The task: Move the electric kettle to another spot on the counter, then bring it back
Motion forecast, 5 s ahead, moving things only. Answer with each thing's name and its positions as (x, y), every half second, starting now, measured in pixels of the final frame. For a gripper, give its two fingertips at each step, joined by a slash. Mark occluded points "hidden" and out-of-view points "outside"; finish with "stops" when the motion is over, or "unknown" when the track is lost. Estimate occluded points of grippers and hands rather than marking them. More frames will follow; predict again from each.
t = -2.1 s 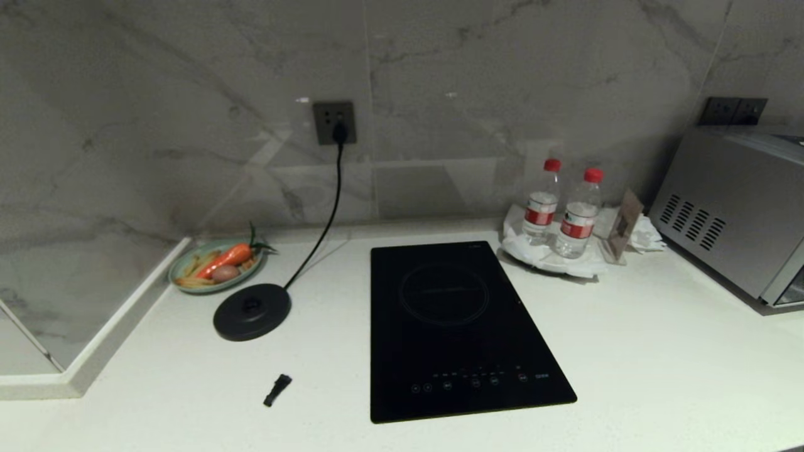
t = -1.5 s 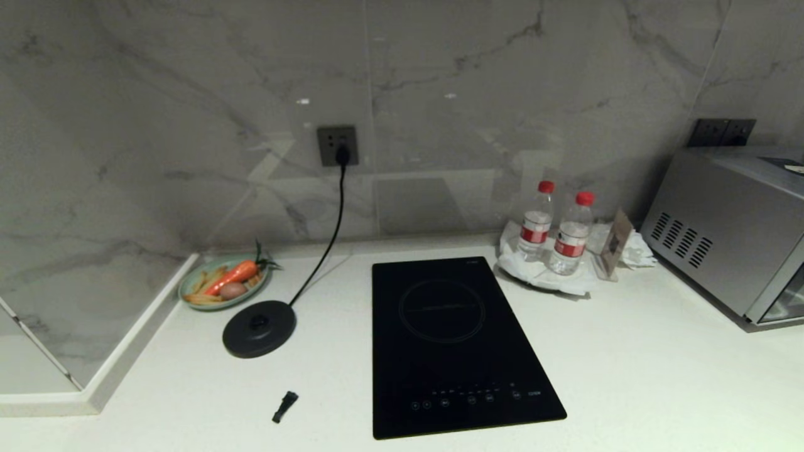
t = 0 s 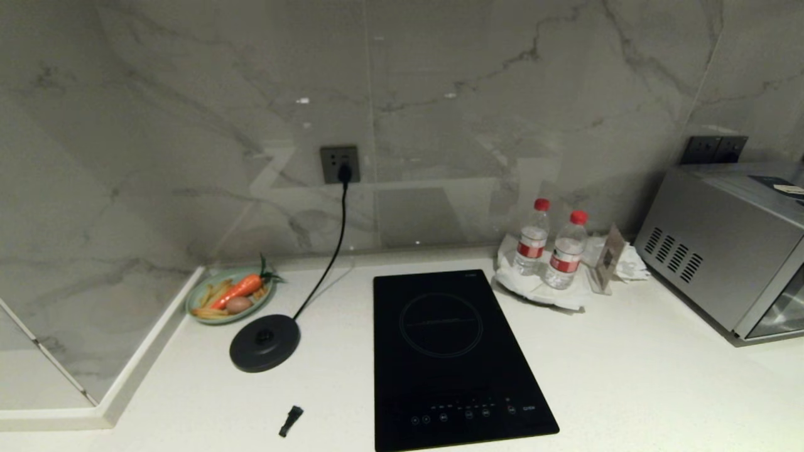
black electric kettle: hidden hidden hidden (5, 434) (45, 409) (84, 384) stops
robot's left gripper: outside outside outside outside outside outside outside (8, 440)/(11, 440) (90, 354)/(93, 354) (158, 359)/(160, 359) (147, 372)/(192, 360)

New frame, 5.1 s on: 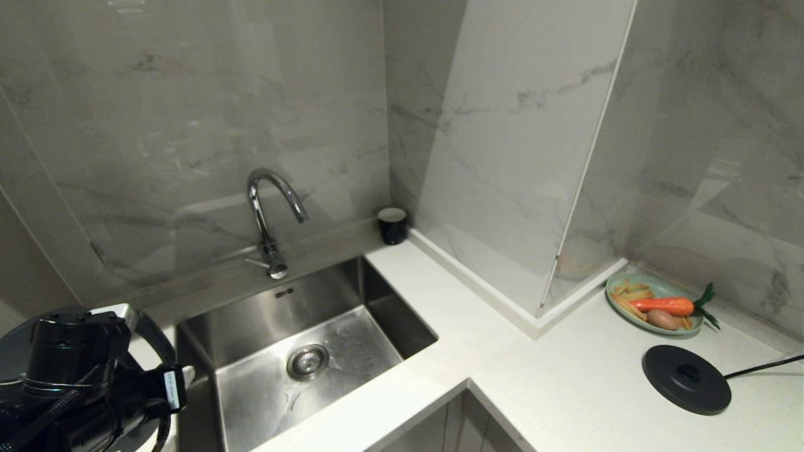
black electric kettle: (83, 384) (83, 384) (83, 384) (83, 384) (84, 384) (86, 382) (91, 379) (96, 376) (99, 373) (101, 370) (104, 359)
robot's left gripper: (146, 374)/(194, 362) (147, 366)/(212, 347) (146, 366)/(216, 348) (144, 353)/(215, 335) (149, 347)/(218, 329) (144, 335)/(211, 315) (147, 330)/(213, 311) (143, 321)/(208, 301) (159, 318)/(192, 307) (168, 315)/(183, 310) (166, 297)/(181, 293)

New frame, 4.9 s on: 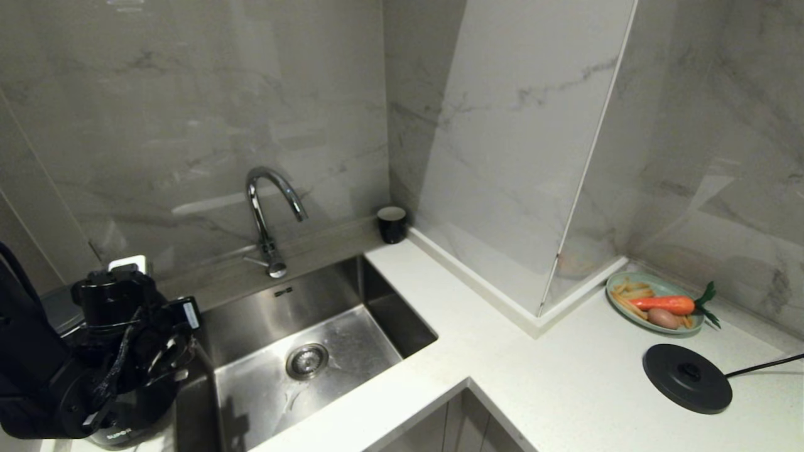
black electric kettle: (103, 362) (110, 340) (144, 335) (153, 349) (148, 355) (139, 364) (128, 374) stops
robot's left gripper: (165, 301)/(181, 296) (182, 274)/(199, 271) (211, 270)/(228, 271) (212, 305)/(227, 308) (204, 304)/(219, 307) (201, 319)/(216, 324) (186, 333)/(203, 338) stops

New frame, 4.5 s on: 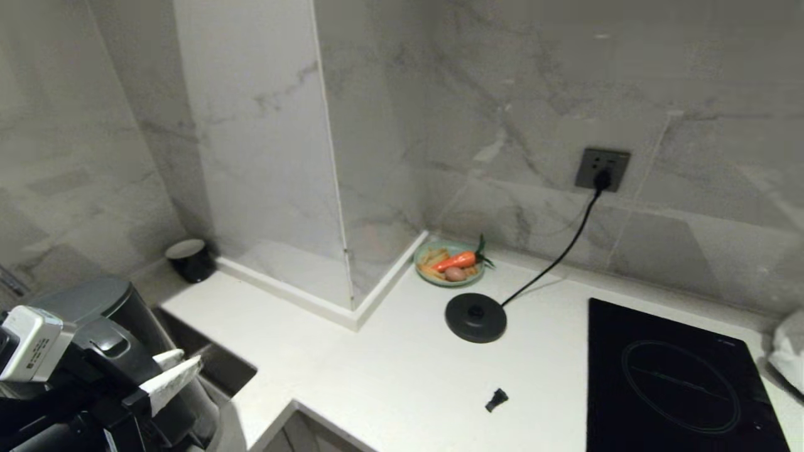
black electric kettle: (122, 379) (123, 376) (124, 373) (116, 376) (120, 375) (141, 351) (179, 328) (224, 313) (240, 306) (231, 314) (227, 317)
robot's left gripper: (183, 338)/(199, 344) (182, 336)/(199, 342) (181, 335)/(198, 342) (179, 335)/(195, 341) (180, 335)/(197, 341) (190, 300)/(206, 304) (235, 256)/(252, 258) (279, 240)/(294, 239) (294, 247)/(308, 246) (278, 259)/(291, 258) (273, 269)/(286, 268)

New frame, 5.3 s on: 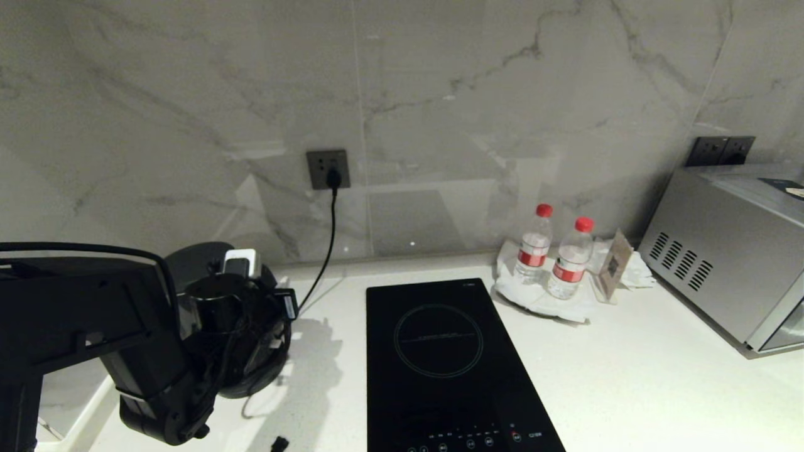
robot's left gripper: (270, 276)/(283, 275) (281, 280)/(294, 279) (289, 284)/(301, 284) (289, 284)/(301, 284) (288, 282)/(300, 281) (275, 282)/(312, 280) (265, 304)/(315, 303) (255, 314)/(312, 314) (224, 306)/(290, 306) (174, 310)/(250, 311) (123, 327)/(208, 331)

